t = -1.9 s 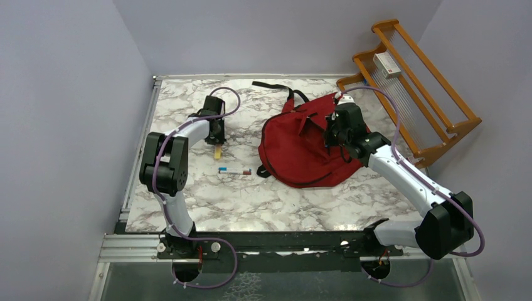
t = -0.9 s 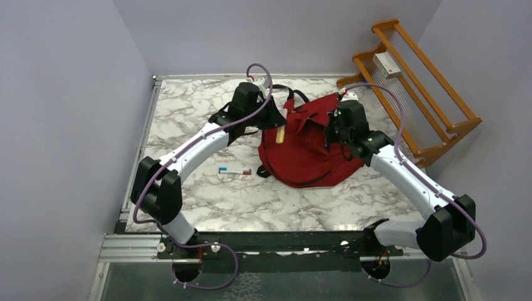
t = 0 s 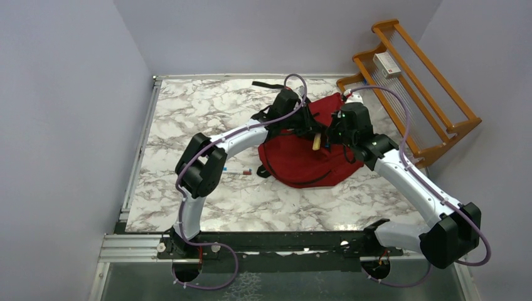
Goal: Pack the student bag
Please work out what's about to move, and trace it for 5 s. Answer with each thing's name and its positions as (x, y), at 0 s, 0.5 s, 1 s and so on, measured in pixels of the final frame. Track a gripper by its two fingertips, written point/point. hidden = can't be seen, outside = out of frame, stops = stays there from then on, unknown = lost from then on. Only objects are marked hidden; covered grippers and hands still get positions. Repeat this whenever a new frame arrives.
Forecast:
white marker with blue cap: (234, 170) (234, 170) (234, 170) (234, 170) (234, 170) (234, 170) (235, 168) (236, 167) (237, 165) (240, 161) (242, 156)
robot's left gripper: (319, 131)/(322, 131) (324, 125)/(326, 124) (322, 126)/(331, 122) (312, 133)/(320, 131) (282, 130)/(292, 130) (239, 164)/(251, 158) (233, 168)/(243, 161) (231, 167)/(241, 161) (234, 164)/(242, 158) (244, 149)/(248, 148) (241, 147)/(244, 147)

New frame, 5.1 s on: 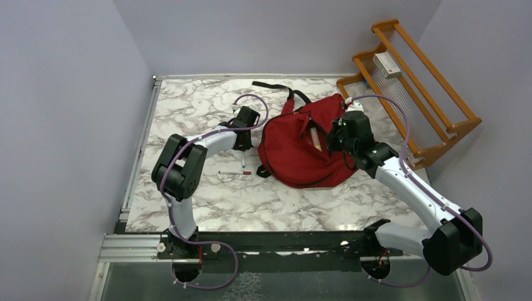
white marker with blue cap: (243, 155) (252, 142) (262, 129) (300, 147) (316, 140) (319, 138) (321, 138) (323, 141) stops
robot's left gripper: (241, 147)/(243, 147) (241, 148)/(241, 148) (264, 120)/(264, 120) (304, 138)/(304, 138) (318, 131)/(318, 131) (322, 128)/(322, 128) (318, 123)/(319, 123) (317, 125)/(323, 122) (303, 132)/(310, 131) (263, 141)/(273, 140) (237, 167)/(250, 160)

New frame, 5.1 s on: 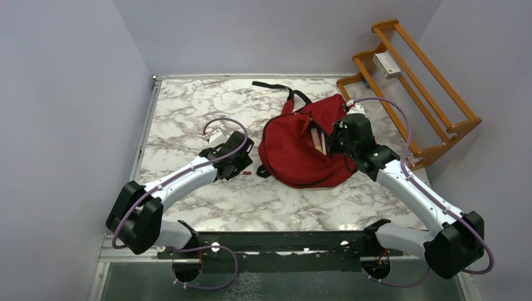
white pen with red cap: (235, 173) (235, 173) (235, 173) (235, 172) (235, 166) (237, 160) (237, 160) (246, 152) (270, 132) (302, 145) (315, 139)
robot's left gripper: (234, 171)/(247, 162) (227, 176)/(237, 165) (228, 176)/(237, 166) (231, 170)/(233, 168) (232, 161)/(233, 160) (236, 156)/(239, 156) (236, 155)/(239, 155) (239, 147)/(241, 147) (273, 125)/(274, 125) (308, 142)/(309, 141) (313, 135)/(314, 135)

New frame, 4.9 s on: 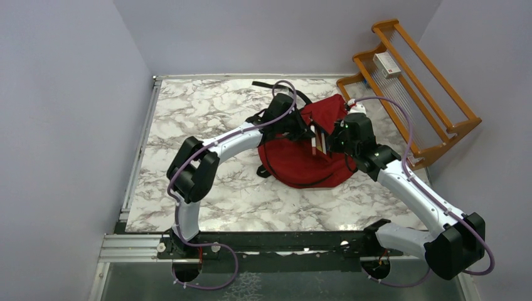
robot's left gripper: (313, 136)/(314, 135) (319, 129)/(320, 129) (321, 133)/(325, 131) (311, 134)/(315, 132) (279, 126)/(284, 125) (281, 122)/(287, 121) (278, 115)/(288, 116) (279, 118)/(288, 119) stops
robot's right gripper: (328, 138)/(328, 138) (328, 138)/(328, 138) (328, 139)/(328, 139) (327, 139)/(327, 139) (314, 146)/(314, 146) (310, 137)/(315, 137) (305, 108)/(314, 108) (307, 105)/(316, 106) (300, 113)/(307, 114) (299, 114)/(302, 115) (301, 112)/(301, 112)

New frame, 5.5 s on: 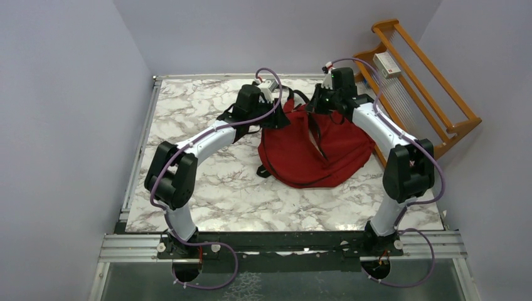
robot's left gripper: (282, 121)/(290, 122) (282, 117)/(289, 125) (300, 111)/(301, 122) (306, 111)/(306, 121) (310, 119)/(309, 130) (310, 122)/(310, 122) (300, 123)/(300, 123) (284, 122)/(284, 122) (285, 127)/(285, 127) (290, 128)/(290, 128) (292, 128)/(292, 128)
robot's right gripper: (306, 109)/(306, 109) (311, 111)/(311, 111) (310, 111)/(310, 111) (309, 112)/(309, 112) (308, 115)/(308, 115) (309, 117)/(309, 117) (309, 121)/(309, 121) (312, 126)/(312, 126) (303, 126)/(306, 128) (301, 126)/(305, 131) (302, 127)/(306, 132)

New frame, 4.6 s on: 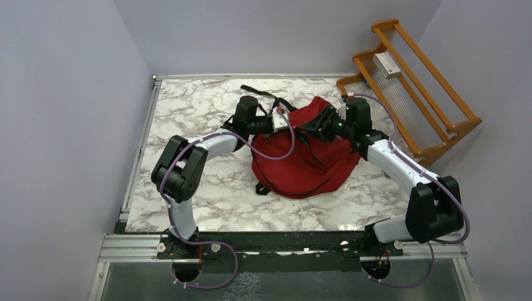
red backpack: (306, 150) (306, 150) (306, 150) (307, 150) (307, 150) (307, 150) (307, 151) (308, 152) (306, 156) (303, 162) (303, 163)
robot's left gripper: (291, 128)/(291, 128) (292, 129)/(292, 129) (294, 131)/(294, 131) (295, 134)/(295, 134) (295, 132)/(295, 135) (295, 129)/(296, 136) (296, 131)/(296, 131) (294, 131)/(294, 131) (289, 136)/(289, 136) (287, 144)/(289, 151) (270, 137)/(281, 150)
robot's right gripper: (301, 127)/(306, 132) (301, 127)/(306, 133) (300, 129)/(305, 135) (301, 129)/(302, 129) (301, 124)/(301, 124) (298, 121)/(298, 121) (304, 128)/(304, 128) (308, 134)/(308, 134) (302, 129)/(302, 129) (291, 127)/(291, 127) (292, 130)/(292, 130)

